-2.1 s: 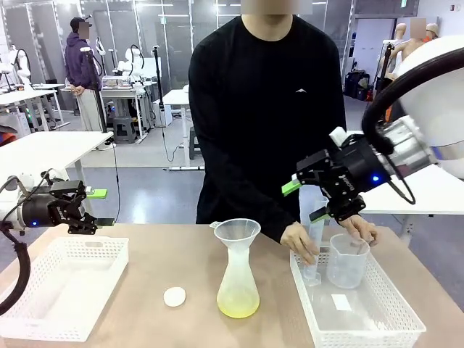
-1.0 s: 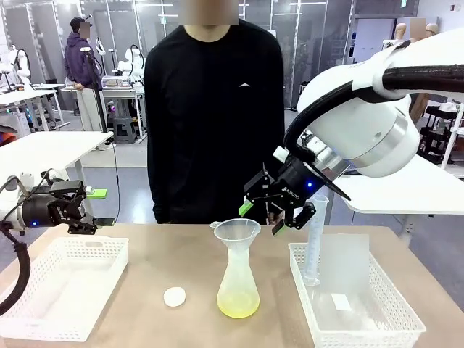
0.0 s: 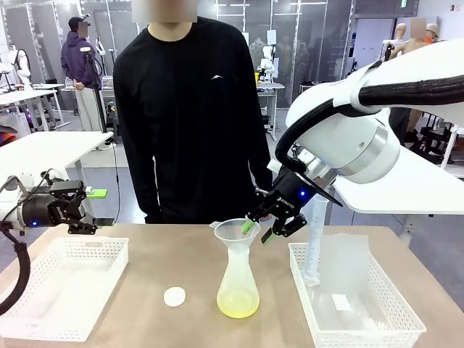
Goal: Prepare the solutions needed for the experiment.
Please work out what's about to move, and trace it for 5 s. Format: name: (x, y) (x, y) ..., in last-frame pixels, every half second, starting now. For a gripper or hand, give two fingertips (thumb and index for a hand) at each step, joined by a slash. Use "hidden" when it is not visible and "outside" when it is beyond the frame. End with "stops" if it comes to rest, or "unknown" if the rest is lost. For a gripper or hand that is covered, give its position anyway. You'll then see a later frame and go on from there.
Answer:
translucent plastic funnel: (237, 240) (238, 239) (238, 237) (236, 225) (242, 213) (258, 199) (301, 203) (346, 224) (348, 253) (346, 286) (346, 297)
hand on the left: outside outside outside outside outside outside outside outside outside (179, 224)/(175, 231) (201, 229)/(199, 243)
hand on the right: (260, 217)/(264, 221) outside outside (273, 221)/(277, 226) (274, 221)/(278, 226) (274, 221)/(278, 226) (274, 221)/(279, 226) (275, 221)/(279, 226) (276, 221)/(280, 226) (277, 220)/(281, 225) (278, 216)/(280, 222)
robot's right gripper: (259, 242)/(246, 234) (253, 239)/(252, 239) (253, 239)/(252, 238) (252, 226)/(251, 225) (258, 213)/(257, 212) (269, 196)/(267, 195) (319, 202)/(317, 201) (367, 220)/(365, 219) (366, 249)/(365, 248) (367, 282)/(360, 278) (374, 284)/(347, 272)

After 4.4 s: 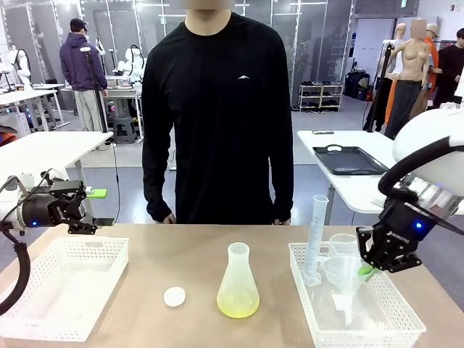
translucent plastic funnel: (346, 283) (346, 295) (347, 306) (347, 315) (347, 313) (348, 310) (352, 308) stops
conical flask with yellow liquid: (238, 282) (237, 280) (236, 278) (245, 264) (237, 257) (232, 246) (230, 226) (232, 218) (231, 216) (228, 217) (226, 219)
white round cap: (175, 297) (175, 297) (175, 297) (175, 297) (175, 297) (175, 297) (175, 297) (176, 297) (187, 269) (206, 224) (221, 187)
hand on the left: (175, 223)/(170, 229) (197, 228)/(194, 241) (219, 233)/(219, 253) (239, 223)/(246, 246) (238, 218)/(245, 239) (233, 208)/(240, 230) (225, 190)/(229, 209) (200, 254)/(198, 272) (196, 262)/(192, 276) (209, 217)/(205, 227) (221, 180)/(217, 187)
hand on the right: (276, 221)/(281, 226) (278, 217)/(280, 222) (279, 212)/(280, 218) (282, 210)/(281, 217) (283, 213)/(281, 220) (278, 204)/(277, 211) (244, 198)/(241, 212) (228, 197)/(237, 208) (226, 196)/(235, 206) (229, 193)/(228, 207) (232, 192)/(224, 207)
robot's right gripper: (365, 277)/(363, 275) (373, 285)/(349, 274) (376, 285)/(346, 271) (376, 284)/(346, 271) (369, 276)/(340, 261) (337, 238)/(322, 216) (321, 237)/(322, 209) (317, 234)/(320, 205) (314, 230)/(318, 201) stops

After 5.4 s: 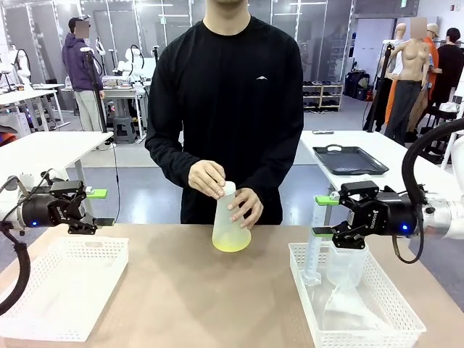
translucent plastic funnel: (353, 307) (353, 307) (353, 307) (353, 307) (353, 307) (353, 307) (353, 307) (353, 307) (353, 307) (324, 273) (318, 219)
conical flask with yellow liquid: (231, 220) (225, 220) (217, 261) (213, 277) stops
white round cap: (225, 188) (226, 189) (216, 229) (212, 245) stops
white perforated basket: (355, 297) (355, 297) (355, 297) (355, 297) (355, 297) (355, 297) (355, 297) (355, 297) (355, 297) (320, 268) (314, 216)
translucent graduated cylinder: (315, 241) (315, 241) (315, 241) (315, 241) (315, 241) (315, 241) (315, 241) (315, 241) (315, 241) (302, 217) (298, 178)
translucent plastic beaker: (347, 261) (347, 261) (347, 261) (347, 261) (347, 261) (347, 261) (347, 261) (347, 261) (347, 261) (331, 237) (322, 196)
hand on the left: (224, 178)/(224, 185) (222, 181)/(225, 195) (218, 220)/(211, 238) (213, 235)/(199, 247) (202, 221)/(193, 226) (211, 211)/(207, 215) (239, 211)/(236, 216) (287, 233)/(289, 243) (355, 308)/(374, 332) (313, 276)/(317, 287) (310, 224)/(310, 236)
hand on the right: (233, 193)/(228, 208) (233, 193)/(228, 209) (267, 204)/(266, 212) (275, 210)/(277, 215) (267, 209)/(268, 214) (266, 203)/(266, 209) (274, 198)/(273, 203) (296, 201)/(291, 205) (310, 220)/(306, 233) (316, 214)/(323, 217) (306, 182)/(312, 186)
robot's left gripper: (107, 196)/(113, 220) (107, 196)/(113, 220) (107, 196)/(113, 220) (107, 196)/(113, 220) (107, 196)/(113, 220) (116, 197)/(124, 218) (133, 217)/(149, 216) (131, 219)/(147, 218) (148, 212)/(165, 195) (176, 232)/(193, 204) (173, 230)/(190, 203)

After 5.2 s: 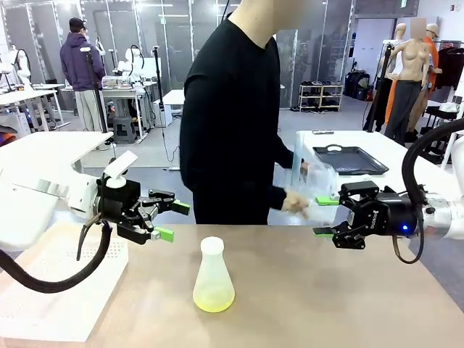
translucent plastic funnel: (316, 197) (339, 159) (354, 154) (356, 159) (357, 159) stops
conical flask with yellow liquid: (213, 277) (213, 277) (213, 277) (213, 277) (213, 277) (213, 277) (213, 277) (213, 277) (213, 277) (212, 277) (207, 268)
white round cap: (212, 245) (212, 245) (212, 245) (212, 245) (212, 245) (212, 245) (212, 245) (212, 245) (212, 245) (212, 244) (209, 233)
white perforated basket: (311, 195) (329, 155) (346, 152) (349, 156) (349, 156) stops
translucent graduated cylinder: (297, 163) (306, 128) (328, 130) (331, 136) stops
translucent plastic beaker: (319, 180) (326, 138) (345, 141) (347, 146) (348, 146) stops
hand on the left: (308, 203)/(307, 215) (340, 159)/(336, 170) (357, 155)/(355, 165) (360, 159)/(356, 169) (360, 159)/(356, 169) (361, 159)/(357, 169) (362, 159)/(358, 169) (362, 159)/(358, 168) (362, 160)/(358, 168) (362, 161)/(357, 168) (364, 160)/(360, 166)
hand on the right: (302, 169)/(307, 173) (310, 136)/(316, 137) (333, 136)/(338, 138) (334, 142)/(339, 144) stops
robot's left gripper: (174, 235)/(189, 210) (177, 249)/(190, 226) (184, 259)/(196, 236) (189, 262)/(201, 241) (196, 264)/(207, 243) (205, 265)/(215, 244) (214, 270)/(224, 249) (224, 269)/(231, 252) (227, 267)/(232, 256) (232, 261)/(232, 260) (231, 251)/(233, 246)

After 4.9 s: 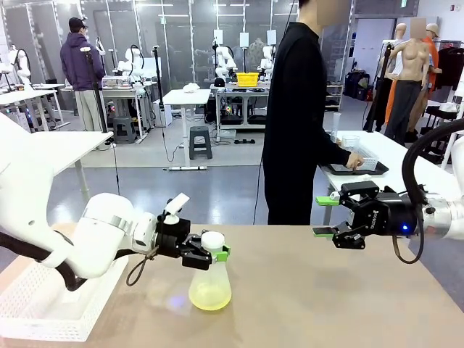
conical flask with yellow liquid: (210, 273) (193, 246) (157, 222) (96, 201) (60, 216) (61, 244) (65, 258) (68, 268) (70, 271) stops
white round cap: (212, 239) (194, 209) (155, 183) (87, 163) (47, 180) (50, 210) (56, 225) (60, 237) (60, 240) stops
robot's left gripper: (231, 257)/(233, 252) (223, 230)/(226, 225) (183, 197)/(187, 193) (117, 174)/(120, 171) (70, 188)/(73, 184) (76, 220)/(79, 215) (81, 249)/(84, 243) (82, 253)/(86, 246) (74, 266)/(86, 247) (65, 269)/(80, 246) (65, 263)/(77, 240)

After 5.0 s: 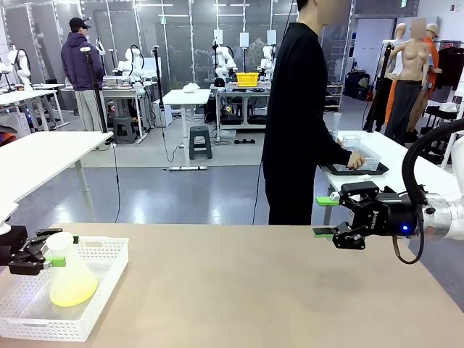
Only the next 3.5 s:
robot's left gripper: (65, 263)/(77, 240) (65, 265)/(78, 242) (64, 264)/(77, 241) (34, 253)/(47, 231) (8, 226)/(28, 218) outside/(27, 219) (15, 195)/(43, 224) (27, 198)/(49, 233)

